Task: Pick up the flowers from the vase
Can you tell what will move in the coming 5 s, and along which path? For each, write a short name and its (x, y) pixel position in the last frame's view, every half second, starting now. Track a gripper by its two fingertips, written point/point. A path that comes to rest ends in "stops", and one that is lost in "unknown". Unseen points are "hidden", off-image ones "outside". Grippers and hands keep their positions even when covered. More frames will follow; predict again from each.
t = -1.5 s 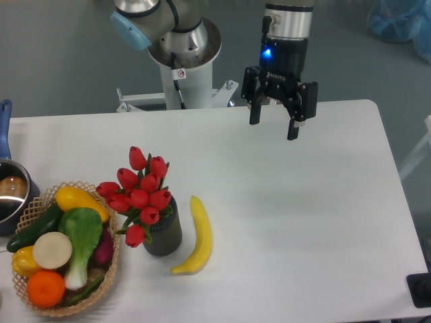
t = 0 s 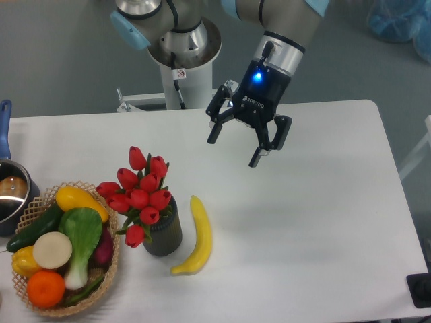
gripper: (248, 167)/(210, 144) (246, 171)/(208, 147) (225, 193)/(192, 165) (211, 207)/(182, 177) (206, 204)/(179, 175) (183, 213)/(159, 181) (162, 217)/(140, 183) (155, 227)/(135, 192) (149, 226)/(131, 194) (145, 224)/(132, 200) (147, 222)/(135, 201)

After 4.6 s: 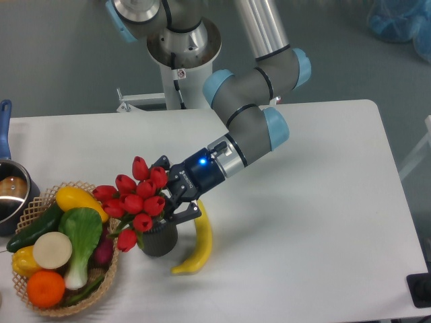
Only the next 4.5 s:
red tulip bouquet: (135, 202) (135, 200) (131, 189) (127, 169) (134, 148) (143, 129) (154, 117) (172, 113) (190, 114) (202, 115)
gripper: (145, 224)/(133, 201) (147, 222)/(135, 201) (140, 211)/(127, 190) (135, 191)/(121, 169) (140, 172)/(125, 149) (152, 154)/(134, 130) (153, 142)/(136, 117) (184, 141)/(163, 117) (199, 141)/(178, 118) (213, 139)/(191, 118)

